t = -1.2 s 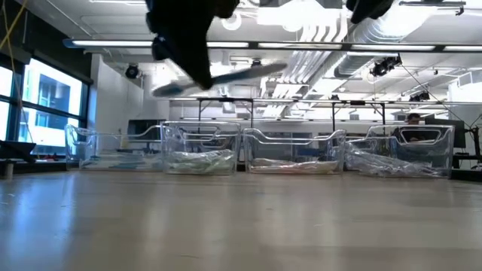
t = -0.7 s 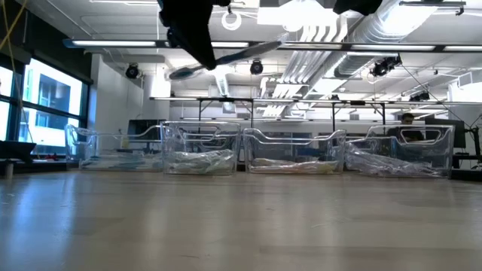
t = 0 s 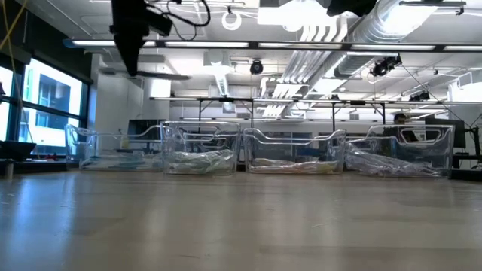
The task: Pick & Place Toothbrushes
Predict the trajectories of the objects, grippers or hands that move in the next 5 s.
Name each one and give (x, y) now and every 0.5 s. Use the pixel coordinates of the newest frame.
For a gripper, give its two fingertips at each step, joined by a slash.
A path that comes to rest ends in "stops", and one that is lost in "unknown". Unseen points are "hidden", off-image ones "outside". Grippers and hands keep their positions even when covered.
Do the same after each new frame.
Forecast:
blue wrapped toothbrush: (145, 75) (129, 97) (128, 123) (127, 141) (126, 147) (125, 153) stops
robot's left gripper: (135, 74)/(135, 74) (123, 95)/(123, 95) (126, 127)/(126, 127) (124, 136)/(124, 136) (129, 137)/(129, 137) (187, 93)/(184, 92) (211, 20)/(207, 17) (204, 14)/(198, 11) outside outside outside
robot's right gripper: (331, 16)/(330, 16) (326, 18)/(326, 18) (321, 25)/(321, 25) (320, 27)/(320, 27) (320, 27)/(320, 27) (313, 21)/(314, 21) (304, 17)/(304, 17) (303, 17)/(303, 17) outside outside outside

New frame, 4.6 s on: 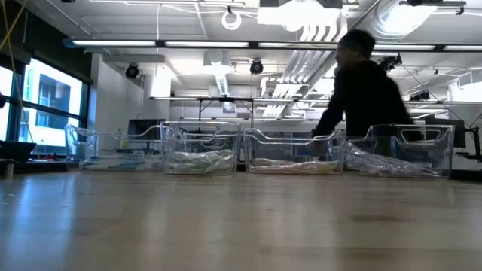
robot's left gripper: outside (118, 3)/(114, 4) (124, 22)/(121, 22) (130, 38)/(128, 40) (133, 56)/(130, 59) (131, 76)/(126, 81) stops
robot's right gripper: outside outside outside outside (421, 4)/(421, 4) (422, 41)/(421, 41) (431, 42)/(430, 42) stops

